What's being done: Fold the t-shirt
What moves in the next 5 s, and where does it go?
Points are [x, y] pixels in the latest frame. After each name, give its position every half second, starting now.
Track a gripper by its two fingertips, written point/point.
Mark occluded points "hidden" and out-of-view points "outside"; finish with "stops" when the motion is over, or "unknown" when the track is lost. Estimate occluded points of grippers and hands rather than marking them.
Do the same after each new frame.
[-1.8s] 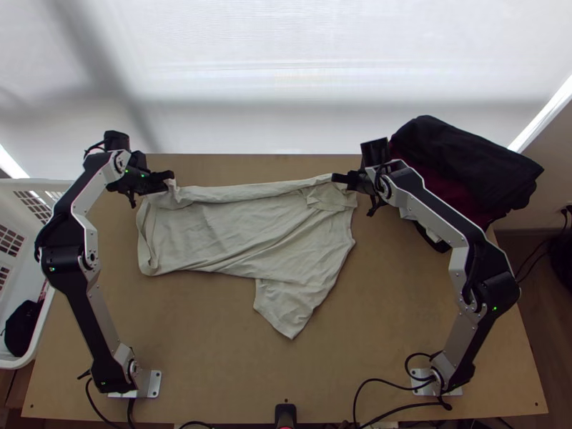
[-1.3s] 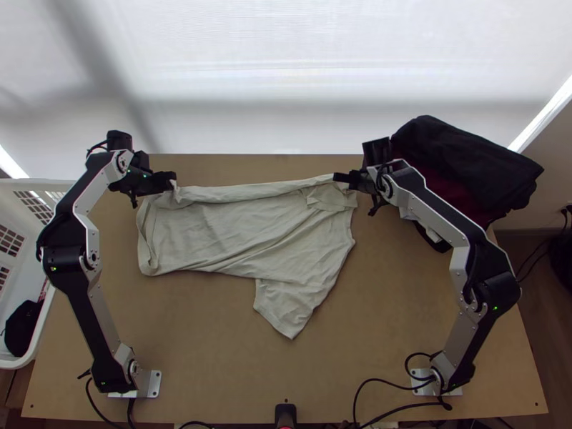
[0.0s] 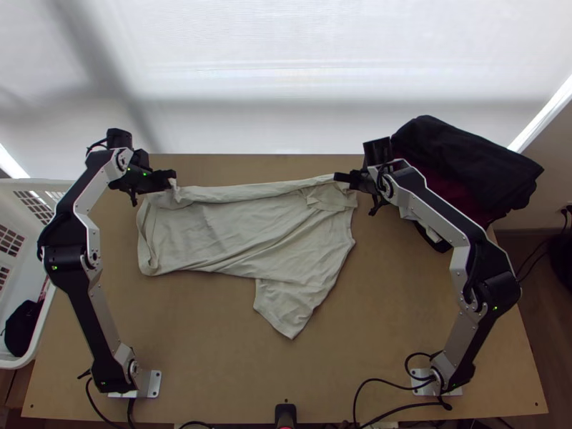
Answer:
cream t-shirt: [259, 240] [258, 237] [256, 235] [255, 233] [257, 181] [264, 88] [299, 223] [272, 309] [273, 309] [270, 292] [265, 255]
robot's left gripper: [168, 186]/[168, 186] [172, 188]/[172, 188] [172, 188]/[172, 188] [152, 148]/[152, 148] [99, 95]/[131, 82] outside/[36, 28] outside outside/[37, 184] [93, 230]/[125, 216] [119, 206]/[147, 191] [124, 170]/[149, 154]
robot's right gripper: [354, 177]/[354, 177] [339, 174]/[370, 179] [356, 176]/[356, 176] [358, 170]/[358, 170] [382, 80]/[392, 81] [478, 15]/[541, 19] outside [547, 218]/[562, 217] [397, 228]/[434, 227] [385, 191]/[385, 191] [357, 162]/[387, 170]

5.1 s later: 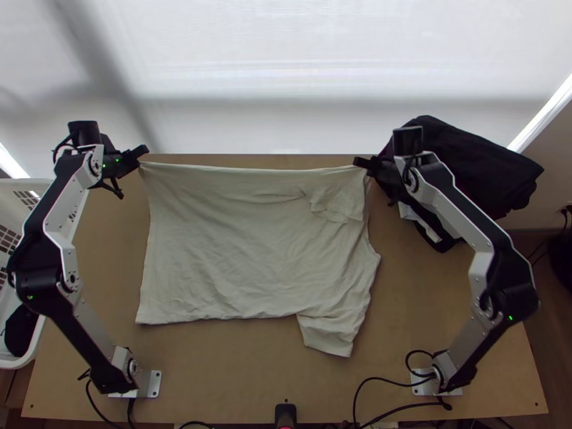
cream t-shirt: [264, 248] [264, 253] [264, 259] [265, 264] stops
robot's left gripper: [126, 168]/[151, 153] [134, 175]/[157, 158] [136, 199]/[160, 181] [134, 213]/[159, 195] [148, 221]/[148, 221] [127, 212]/[127, 212] [131, 223]/[131, 223] [129, 227]/[129, 227] [127, 261]/[127, 261] [119, 285]/[119, 285] [129, 310]/[129, 310]
robot's right gripper: [365, 161]/[373, 164] [363, 162]/[363, 162] [352, 184]/[382, 193] [357, 202]/[388, 211] [374, 222]/[374, 222] [386, 256]/[386, 256] [380, 312]/[380, 312] [365, 316]/[365, 316] [358, 314]/[358, 314] [356, 311]/[356, 311] [357, 309]/[357, 309]

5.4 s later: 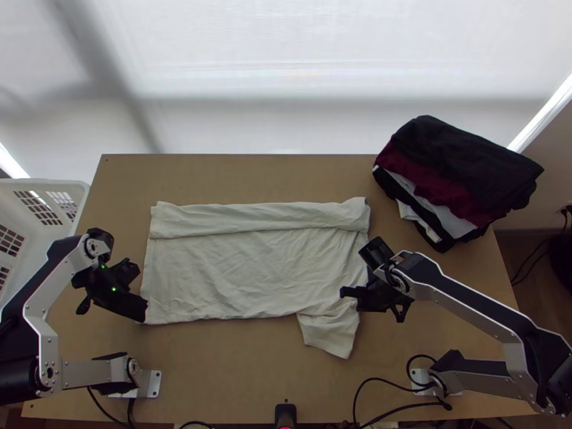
cream t-shirt: [265, 265] [265, 265] [266, 262] [264, 251] [258, 239] [262, 229] stops
robot's left gripper: [136, 317]/[136, 317] [143, 317]/[143, 317] [134, 308]/[134, 308] [120, 259]/[149, 262] [122, 222]/[152, 221] [132, 198]/[161, 194] [132, 182]/[132, 182] [135, 222]/[135, 222] [148, 224]/[148, 224] [153, 226]/[153, 226] [171, 225]/[171, 225]
robot's right gripper: [357, 307]/[357, 307] [359, 304]/[359, 304] [369, 295]/[369, 295] [346, 262]/[378, 266] [341, 219]/[372, 225] [347, 189]/[368, 195] [368, 175]/[368, 175] [377, 149]/[377, 149] [378, 127]/[378, 127] [393, 109]/[393, 109] [401, 99]/[401, 99]

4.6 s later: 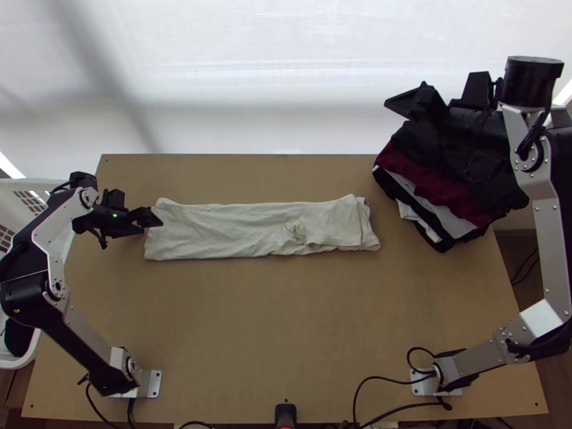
cream t-shirt: [262, 229] [263, 229] [246, 227] [229, 225] [238, 225] [254, 226] [264, 227] stops
robot's left gripper: [154, 226]/[154, 226] [176, 225]/[176, 225] [136, 228]/[136, 228] [142, 202]/[142, 202] [235, 192]/[235, 192] [267, 195]/[267, 195] [303, 202]/[303, 202] [232, 150]/[232, 150] [170, 130]/[170, 130] [141, 128]/[141, 128] [107, 132]/[107, 132]
robot's right gripper: [393, 109]/[393, 109] [401, 98]/[401, 98] [408, 97]/[408, 97] [408, 100]/[408, 100] [405, 107]/[405, 107] [403, 113]/[403, 113] [397, 128]/[397, 128] [339, 196]/[339, 196] [324, 216]/[324, 216] [315, 227]/[315, 227] [286, 230]/[286, 230]

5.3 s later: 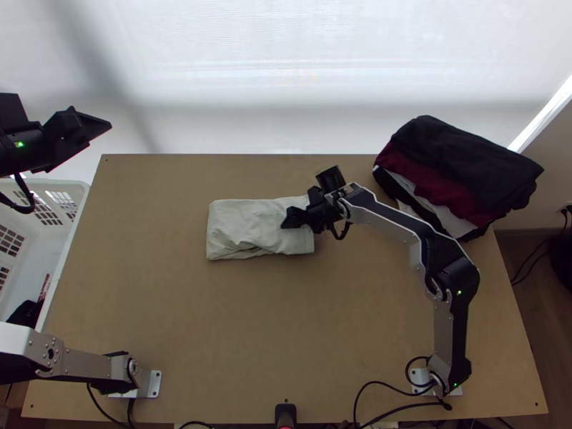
cream t-shirt: [262, 227] [310, 178] [358, 129] [402, 97] [434, 96] [449, 120] [455, 135] [456, 146] stops
robot's left gripper: [101, 132]/[101, 132] [98, 132]/[98, 132] [89, 132]/[89, 132] [90, 130]/[90, 130] [100, 125]/[100, 125] [102, 120]/[102, 120] [101, 119]/[101, 119] [101, 111]/[101, 111] [97, 106]/[97, 106] [80, 100]/[80, 100] [82, 101]/[82, 101]
robot's right gripper: [285, 226]/[285, 226] [299, 160]/[299, 160] [369, 71]/[369, 71] [423, 53]/[423, 53] [459, 58]/[459, 58] [481, 96]/[481, 96] [498, 117]/[498, 117] [556, 145]/[556, 145] [489, 102]/[489, 102] [481, 118]/[481, 118] [480, 137]/[480, 137]

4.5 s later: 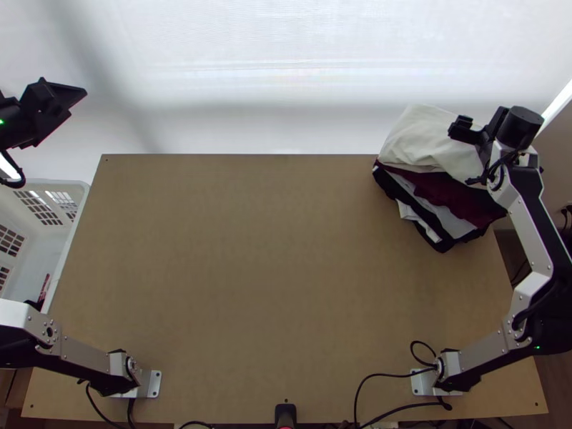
robot's left gripper: [80, 100]/[80, 100] [82, 101]/[82, 101] [81, 101]/[81, 101] [77, 101]/[77, 101] [70, 100]/[70, 100] [10, 84]/[10, 84] outside [74, 210]/[74, 210] [122, 239]/[122, 239] [124, 261]/[124, 261] [124, 261]/[124, 261]
robot's right gripper: [481, 118]/[481, 118] [480, 137]/[480, 137] [489, 120]/[489, 120] [444, 107]/[444, 107] [448, 111]/[448, 111] [556, 52]/[556, 52] [565, 141]/[565, 141] [487, 195]/[487, 195] [440, 233]/[440, 233] [422, 257]/[422, 257] [421, 258]/[421, 258]

